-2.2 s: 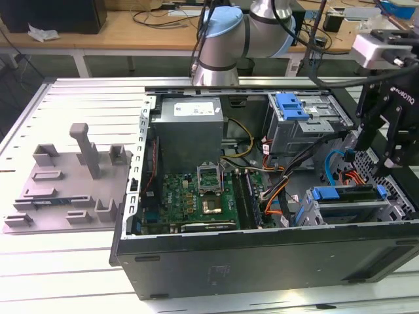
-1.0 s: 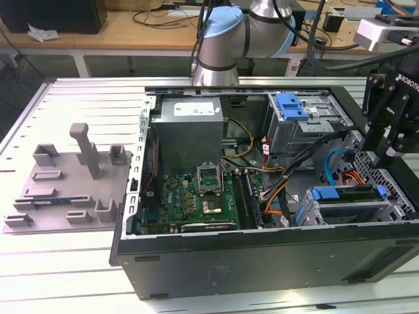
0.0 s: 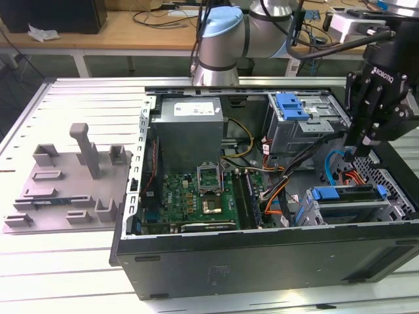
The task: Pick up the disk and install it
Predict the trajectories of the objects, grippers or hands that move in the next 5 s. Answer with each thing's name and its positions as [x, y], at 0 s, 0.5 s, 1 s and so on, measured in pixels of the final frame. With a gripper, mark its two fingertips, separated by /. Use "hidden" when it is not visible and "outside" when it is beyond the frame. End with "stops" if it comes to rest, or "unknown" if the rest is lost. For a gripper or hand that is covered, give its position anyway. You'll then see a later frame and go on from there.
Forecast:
gripper: [351, 144]/[359, 154] [349, 150]/[357, 159] [347, 150]/[355, 159] stops

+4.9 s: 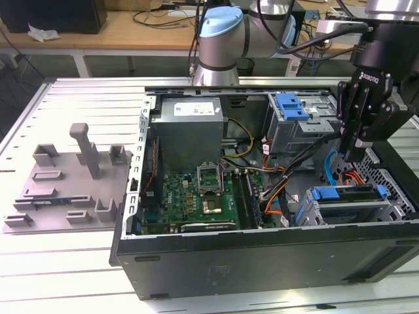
gripper: [345, 152]/[353, 160] [345, 153]/[353, 161] [345, 153]/[352, 161] [346, 155]/[350, 159] [347, 156]/[349, 158] [349, 160]/[352, 162] [352, 165]/[354, 168] [353, 167]/[355, 170] [354, 167]/[356, 169] [356, 168]/[358, 171] [356, 170]/[358, 174]

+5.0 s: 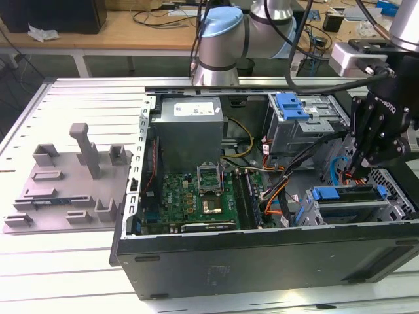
gripper: [356, 170]/[358, 174] [354, 174]/[356, 177] [354, 175]/[356, 178] [354, 175]/[356, 178] [353, 175]/[355, 178] [354, 176]/[356, 180] [355, 177]/[357, 180] stops

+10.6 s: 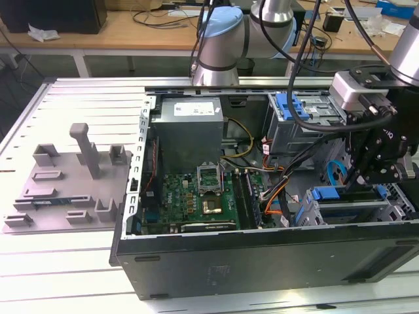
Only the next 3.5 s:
gripper: [350, 184]/[352, 187] [350, 184]/[352, 188] [350, 184]/[352, 188] [349, 180]/[355, 190] [352, 175]/[358, 186] [356, 169]/[363, 179] [359, 168]/[362, 173] [360, 170]/[360, 171]

